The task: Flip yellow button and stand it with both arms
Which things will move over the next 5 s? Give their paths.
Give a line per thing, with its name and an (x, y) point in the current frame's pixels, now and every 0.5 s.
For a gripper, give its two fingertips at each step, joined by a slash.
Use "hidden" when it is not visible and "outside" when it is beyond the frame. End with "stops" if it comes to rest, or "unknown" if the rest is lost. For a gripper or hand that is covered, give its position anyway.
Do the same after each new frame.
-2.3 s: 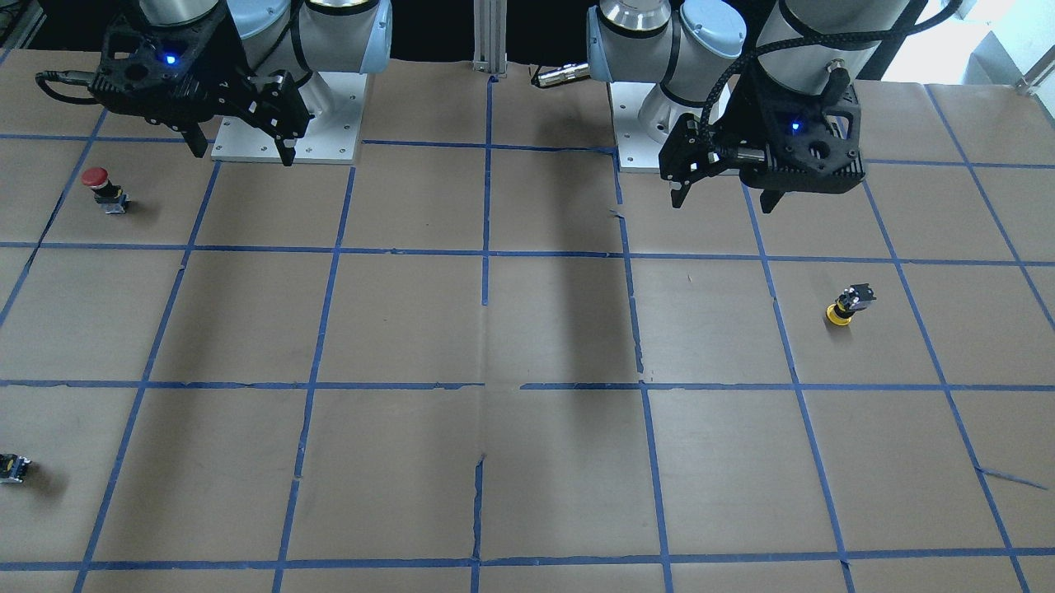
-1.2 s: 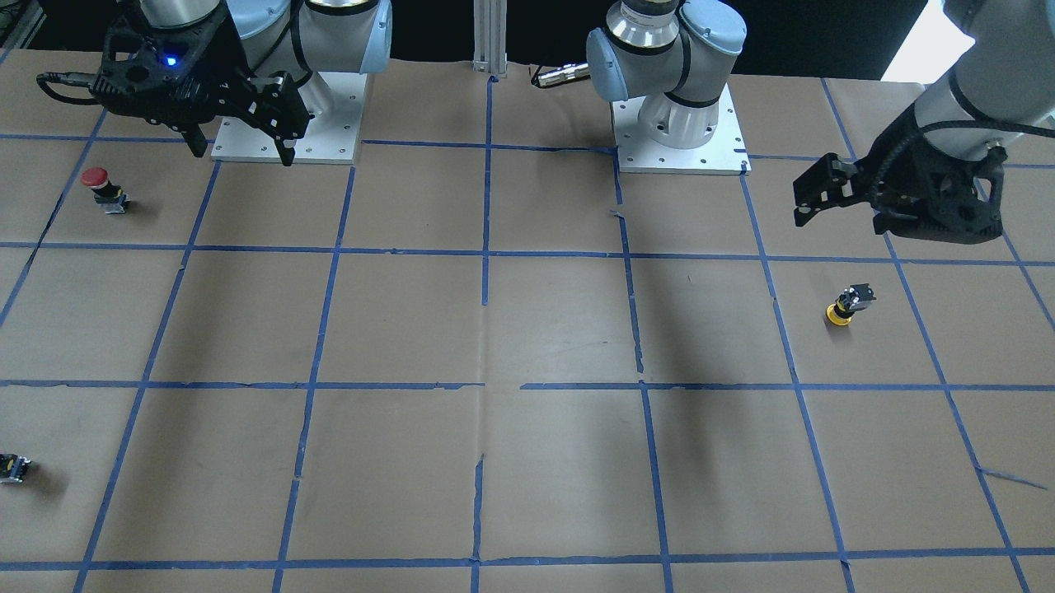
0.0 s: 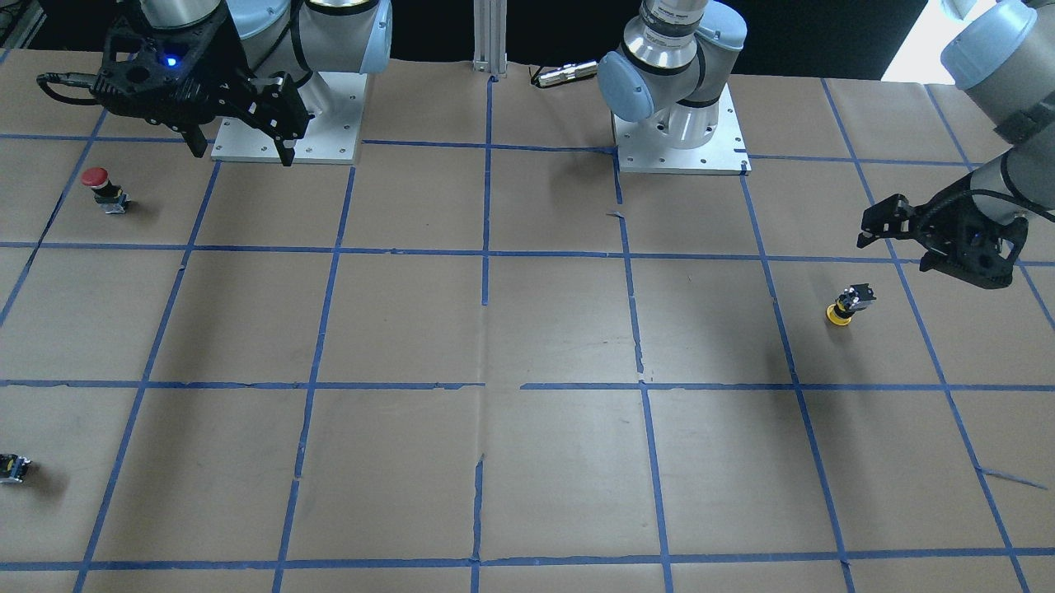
yellow push button: (851, 303) (851, 303) (851, 303) (851, 303) (851, 303) (851, 303) (851, 307) (851, 314) (835, 313) (749, 274) (656, 225)
robot's left gripper: (917, 264)/(860, 243) (913, 277)/(859, 248) (909, 293)/(862, 253) (904, 315)/(868, 267) (876, 309)/(851, 260) (873, 315)/(852, 268) (868, 315)/(850, 274) (862, 306)/(854, 289) (860, 319)/(850, 301) (795, 297)/(783, 276) (685, 230)/(674, 207)
robot's right gripper: (286, 161)/(206, 152) (288, 160)/(208, 152) (289, 160)/(209, 152) (289, 162)/(210, 153) (288, 162)/(209, 154) (288, 162)/(209, 154) (289, 163)/(210, 154) (289, 163)/(210, 154) (290, 162)/(210, 154) (303, 167)/(233, 158) (331, 175)/(299, 157)

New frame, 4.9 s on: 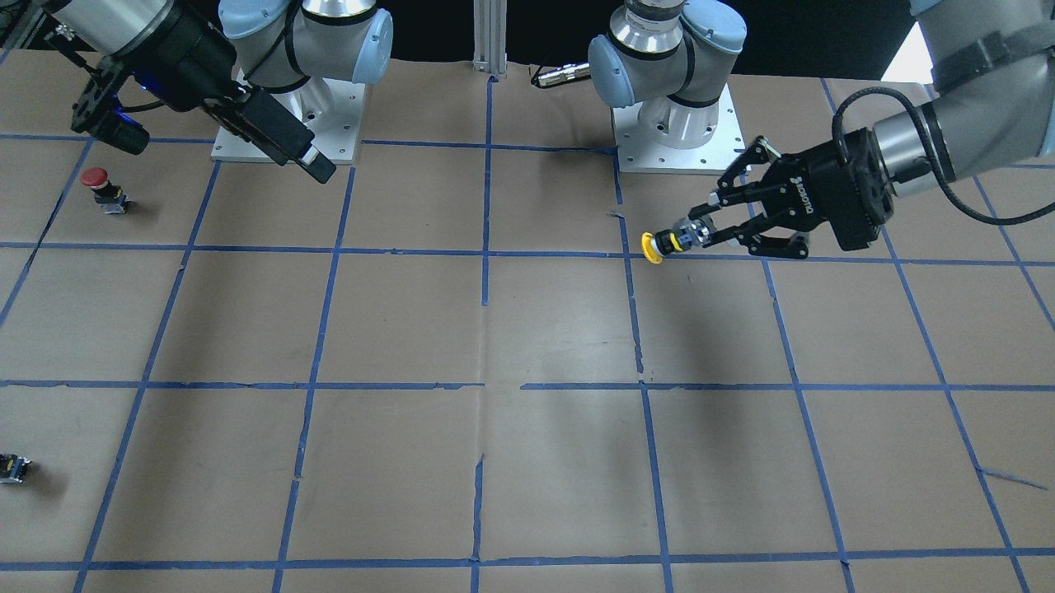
yellow push button: (676, 241) (547, 138) (480, 79) (462, 56) (448, 38) (448, 36) (448, 35) (448, 34) (447, 32) (446, 31) (389, 90)
robot's left gripper: (704, 242)/(693, 219) (572, 149)/(563, 120) (489, 64)/(482, 30) (479, 50)/(475, 14) (479, 48)/(474, 12) (479, 44)/(474, 8) (479, 43)/(474, 6) (479, 43)/(474, 6) (479, 43)/(474, 6) (482, 55)/outside (501, 81)/outside
robot's right gripper: (327, 174)/(288, 158) (360, 157)/(352, 130) (379, 110)/(383, 83) (386, 83)/(396, 53) (409, 58)/(415, 28) (419, 60)/(424, 28) (425, 39)/(433, 9) (432, 39)/(438, 15) (438, 37)/(441, 21) (432, 39)/(436, 25) (387, 78)/(392, 69)

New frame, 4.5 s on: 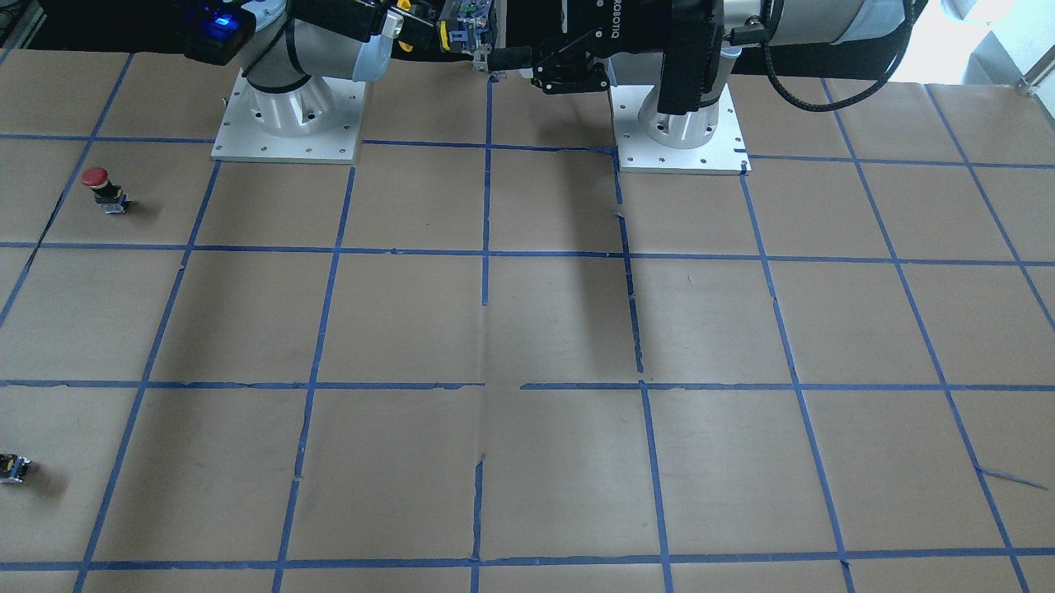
yellow push button: (447, 30) (390, 88) (318, 141) (206, 178) (94, 214) (67, 245) (49, 274) (49, 291) (51, 302) (56, 307) (60, 307)
robot's left gripper: (482, 54)/outside (500, 80)/outside (563, 162)/(515, 97) (642, 238)/(580, 196) (727, 239)/(650, 214) (759, 220)/(678, 207) (756, 219)/(674, 210) (770, 185)/(687, 178) (780, 177)/(696, 171) (791, 168)/(706, 167) (782, 168)/(699, 166)
robot's right gripper: (432, 39)/(436, 24) (389, 77)/(393, 67) (308, 150)/(298, 145) (156, 187)/(133, 183) (94, 219)/(64, 217) (88, 246)/(54, 246) (57, 278)/(23, 280) (51, 298)/(19, 300) (57, 303)/(26, 306) (62, 306)/(33, 309) (68, 308)/(38, 311)

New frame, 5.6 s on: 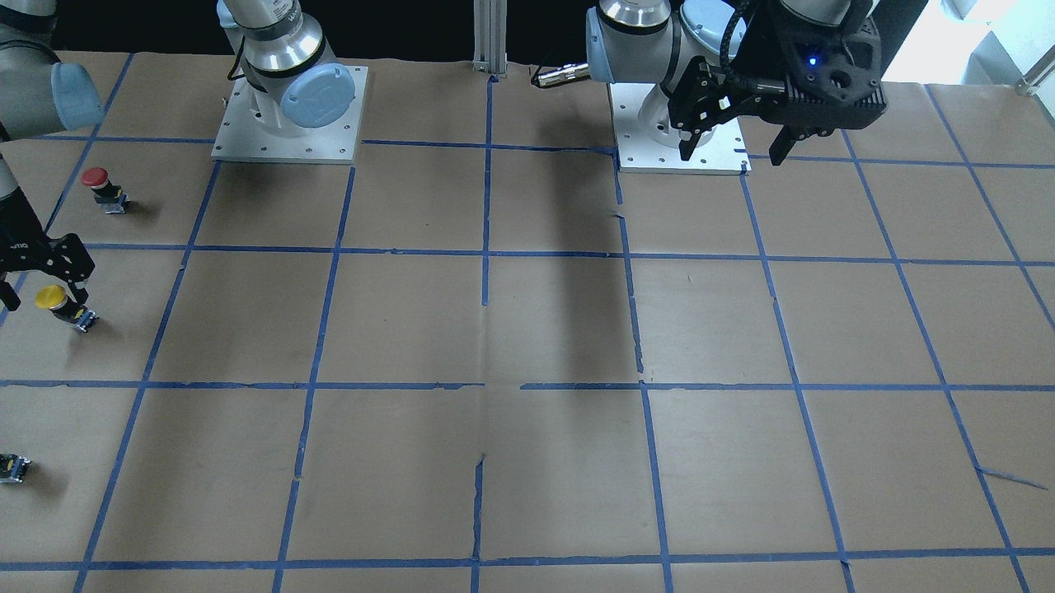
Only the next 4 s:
robot's left gripper: (768, 161)/(686, 157) (764, 161)/(683, 156) (760, 165)/(680, 160) (761, 170)/(681, 165) (766, 187)/(684, 183) stops
robot's right gripper: (79, 301)/(21, 307) (65, 288)/outside (53, 258)/outside (50, 218)/outside (177, 179)/(102, 167) (264, 147)/(187, 137) (277, 147)/(201, 137) (296, 145)/(219, 134) (295, 145)/(219, 134)

